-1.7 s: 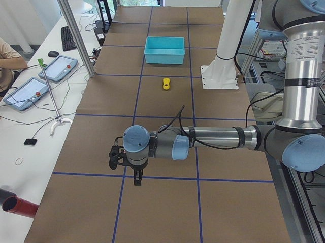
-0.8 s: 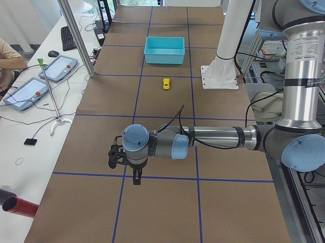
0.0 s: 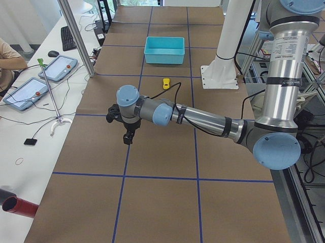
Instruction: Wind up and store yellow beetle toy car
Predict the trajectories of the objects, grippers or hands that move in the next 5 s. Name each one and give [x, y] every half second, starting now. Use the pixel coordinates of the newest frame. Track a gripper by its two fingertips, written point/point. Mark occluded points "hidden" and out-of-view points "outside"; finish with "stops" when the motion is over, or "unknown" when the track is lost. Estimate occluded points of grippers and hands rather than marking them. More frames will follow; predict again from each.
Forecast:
robot's left gripper: [131, 143]/[138, 128] [129, 118]/[139, 107] [131, 105]/[141, 98] [139, 90]/[150, 85] [151, 80]/[163, 78] [157, 75]/[168, 75] [163, 77]/[174, 77] [162, 80]/[173, 80] [160, 80]/[171, 80] [160, 80]/[171, 81] [162, 82]/[169, 82]

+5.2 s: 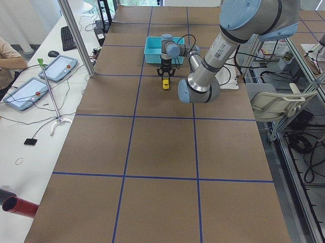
yellow beetle toy car: [166, 84] [158, 89] [151, 95] [144, 101] [141, 106] [139, 110] [140, 110] [140, 110] [140, 110] stops
robot's left gripper: [163, 81]/[169, 81] [156, 80]/[162, 80] [148, 87]/[155, 87] [141, 96]/[148, 97] [139, 103]/[146, 104] [136, 106]/[144, 106] [136, 106]/[143, 107] [137, 105]/[143, 106] [139, 106]/[146, 107] stops

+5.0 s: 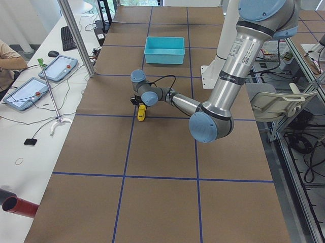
yellow beetle toy car: [142, 112] [142, 115] [143, 118] [144, 119] [145, 121] [145, 123] [146, 125] [146, 126] [146, 128] stops
robot's left gripper: [139, 108]/[146, 109] [139, 112]/[146, 113] [140, 113]/[147, 114] [141, 115]/[148, 116] [143, 117]/[149, 118] [143, 119]/[150, 120] [144, 121]/[151, 122] [144, 123]/[151, 123] stops

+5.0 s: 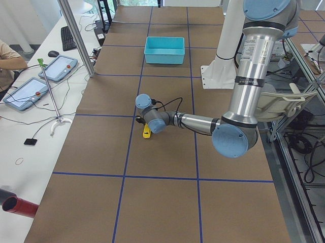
yellow beetle toy car: [147, 130] [147, 129] [150, 119] [158, 91] [161, 82] [163, 74] [165, 69] stops
robot's left gripper: [145, 125]/[152, 126] [145, 125]/[152, 126] [142, 125]/[155, 127] [141, 125]/[154, 127] [135, 130]/[149, 129] [128, 139]/[142, 131] [125, 140]/[135, 127] [136, 157]/[141, 140] [143, 169]/[144, 151] [149, 176]/[148, 157] [151, 177]/[150, 158]
robot's right gripper: [160, 9]/[160, 4] [160, 9]/[160, 4] [160, 9]/[159, 4] [160, 9]/[159, 4] [160, 9]/[159, 5] [159, 9]/[158, 5] [153, 7]/[153, 2] [151, 9]/[149, 4] [161, 24]/[155, 20] [169, 43]/[158, 41] [168, 58]/[157, 56]

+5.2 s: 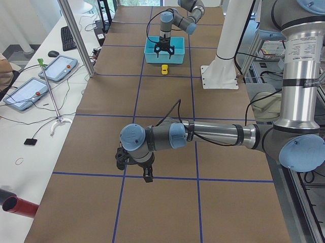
yellow beetle toy car: [165, 69] [165, 69] [165, 69] [164, 69] [164, 69] [164, 68] [162, 56] [161, 43] [161, 41] [161, 49] [161, 52]
robot's right gripper: [169, 61]/[158, 59] [171, 65]/[160, 63] [168, 68]/[158, 67] [168, 69]/[158, 68] [169, 71]/[161, 71] [166, 70]/[160, 70] [160, 50]/[154, 49] [163, 38]/[158, 37] [161, 45]/[156, 45] [163, 51]/[158, 51] [166, 50]/[156, 49]

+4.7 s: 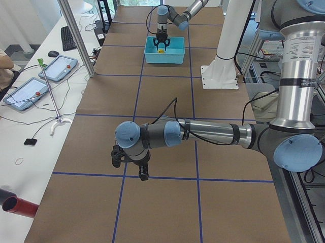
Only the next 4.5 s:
robot's right gripper: [165, 52]/[158, 52] [164, 43]/[154, 42] [152, 20]/[145, 17] [151, 9]/[149, 4] [155, 8]/[154, 4] [160, 8]/[160, 4] [163, 7]/[163, 3] stops

